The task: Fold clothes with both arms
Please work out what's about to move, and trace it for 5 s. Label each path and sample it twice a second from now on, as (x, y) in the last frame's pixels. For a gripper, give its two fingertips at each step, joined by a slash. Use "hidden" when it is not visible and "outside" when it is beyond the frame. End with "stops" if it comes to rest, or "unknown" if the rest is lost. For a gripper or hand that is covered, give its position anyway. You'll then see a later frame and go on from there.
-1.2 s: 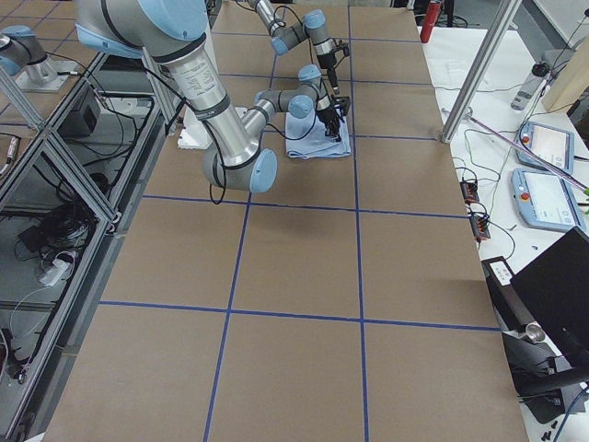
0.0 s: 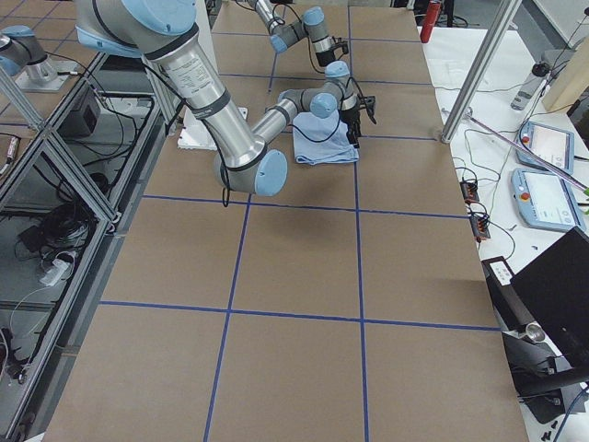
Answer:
robot's left gripper: (335, 88)/(336, 94) (333, 66)/(330, 74) (345, 22)/(338, 32) outside/(337, 3) outside outside stops
robot's right gripper: (359, 139)/(358, 148) (366, 141)/(368, 157) (366, 176)/(374, 197) (336, 241)/(342, 269) (311, 271)/(311, 302) (295, 285)/(293, 318) (289, 290)/(287, 323) stops

